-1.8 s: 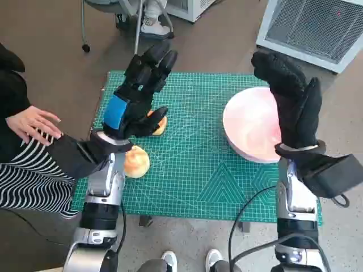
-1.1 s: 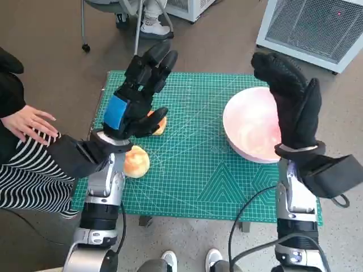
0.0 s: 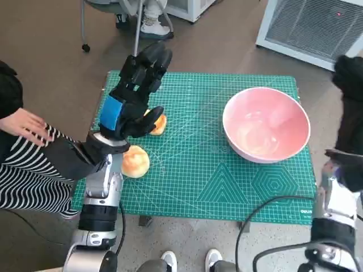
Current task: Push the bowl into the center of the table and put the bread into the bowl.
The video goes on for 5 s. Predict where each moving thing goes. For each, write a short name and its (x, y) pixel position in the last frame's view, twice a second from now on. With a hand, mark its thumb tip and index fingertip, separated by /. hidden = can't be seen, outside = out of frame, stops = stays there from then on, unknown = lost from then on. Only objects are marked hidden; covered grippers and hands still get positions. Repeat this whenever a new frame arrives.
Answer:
pink bowl: (265, 125) (265, 125) (265, 125) (262, 125) (248, 126) (230, 127) (215, 128) (209, 128) stops
left robot hand: (162, 109)/(161, 44) (161, 109)/(161, 44) (159, 108)/(159, 44) (155, 109)/(153, 46) (149, 113)/(145, 51) (146, 116)/(140, 54) (144, 118)/(137, 55) (148, 118)/(142, 54) (157, 116)/(152, 52) (163, 115)/(160, 49) (165, 114)/(167, 45)
right robot hand: (362, 85)/(340, 59) (362, 108)/(360, 86) (362, 111)/(355, 92) (353, 107)/(332, 96) (331, 100)/(303, 94) (313, 94)/(285, 88) (300, 89)/(271, 83) (302, 82)/(266, 72) (313, 74)/(268, 59) (318, 72)/(266, 52) (314, 77)/(259, 56)
human hand: (45, 123)/(50, 138) (11, 135)/(7, 154) outside outside outside outside outside outside outside outside outside

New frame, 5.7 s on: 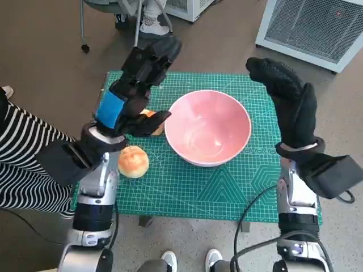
long ridged bread loaf: (146, 120) (146, 120) (146, 120) (146, 120) (146, 120) (146, 120) (146, 120) hidden hidden (142, 129) (142, 129)
left robot hand: (169, 113)/(176, 39) (153, 116)/(164, 50) (136, 118)/(152, 62) (128, 121)/(148, 72) (135, 125)/(156, 83) (139, 132)/(158, 97) (142, 135)/(157, 107) (143, 133)/(153, 111) (142, 132)/(150, 113) (142, 124)/(148, 108) (146, 92)/(156, 78)
right robot hand: (309, 84)/(250, 61) (310, 84)/(252, 61) (311, 84)/(253, 61) (312, 84)/(255, 61) (313, 84)/(256, 62) (314, 86)/(257, 64) (315, 89)/(258, 66) (315, 91)/(258, 68) (316, 92)/(258, 69) stops

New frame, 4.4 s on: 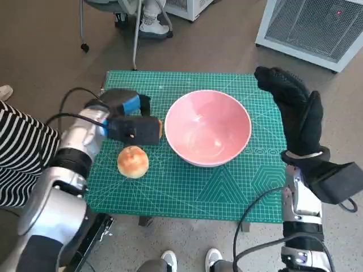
left robot hand: (142, 130)/(147, 114) (145, 98)/(155, 84) (149, 66)/(163, 54) (153, 90)/(175, 67) (142, 112)/(167, 73) (141, 130)/(160, 87) (141, 137)/(157, 97) (141, 143)/(153, 107) (141, 145)/(153, 113) (140, 143)/(153, 115) (140, 137)/(153, 112)
right robot hand: (316, 92)/(259, 70) (316, 93)/(259, 71) (315, 94)/(259, 71) (315, 95)/(259, 72) (318, 97)/(261, 73) (315, 97)/(260, 74) (317, 96)/(261, 74) (319, 95)/(262, 73) stops

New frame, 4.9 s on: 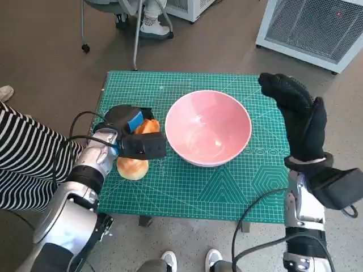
long ridged bread loaf: (140, 129) (144, 104) (161, 74) (191, 81) (206, 109) (208, 135) (209, 138) stops
left robot hand: (140, 142)/(152, 117) (141, 118)/(155, 89) (156, 90)/(175, 57) (184, 95)/(208, 65) (198, 121)/(225, 97) (200, 146)/(228, 121) (185, 139)/(216, 101) (158, 136)/(189, 88) (124, 149)/(152, 97) (113, 169)/(144, 119) (117, 181)/(149, 136)

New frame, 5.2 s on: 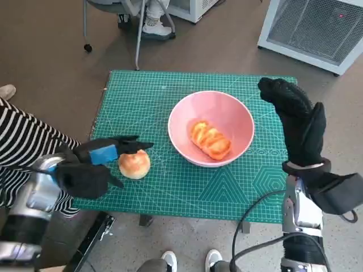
round bread bun: (134, 164) (134, 161) (136, 156) (144, 142) (152, 128) (178, 113) (199, 118) (195, 132) (190, 139) stops
left robot hand: (123, 186)/(153, 144) (131, 180)/(158, 146) (135, 172)/(156, 149) (141, 157)/(164, 135) (146, 143)/(173, 120) (176, 130)/(200, 105) (195, 136)/(224, 111) (192, 147)/(227, 114) (192, 144)/(228, 97) (192, 130)/(220, 70) (188, 114)/(206, 46)
right robot hand: (320, 104)/(263, 81) (323, 104)/(264, 82) (324, 105)/(265, 82) (324, 105)/(265, 83) (323, 105)/(265, 83) (323, 106)/(264, 83) (325, 107)/(266, 85) (328, 109)/(269, 85) (333, 107)/(273, 83) (337, 99)/(275, 73) (337, 85)/(274, 59)

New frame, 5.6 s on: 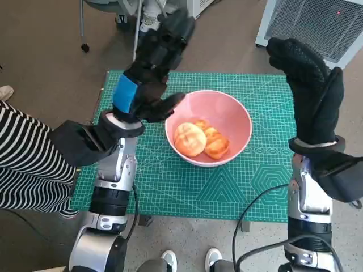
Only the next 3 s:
left robot hand: (184, 95)/(189, 17) (181, 92)/(186, 14) (181, 93)/(187, 14) (182, 93)/(187, 14) (180, 93)/(185, 16) (178, 94)/(183, 18) (176, 95)/(181, 20)
right robot hand: (337, 69)/(272, 41) (337, 68)/(271, 40) (337, 67)/(271, 40) (335, 66)/(270, 39) (332, 65)/(268, 40) (328, 66)/(265, 42) (324, 66)/(261, 44)

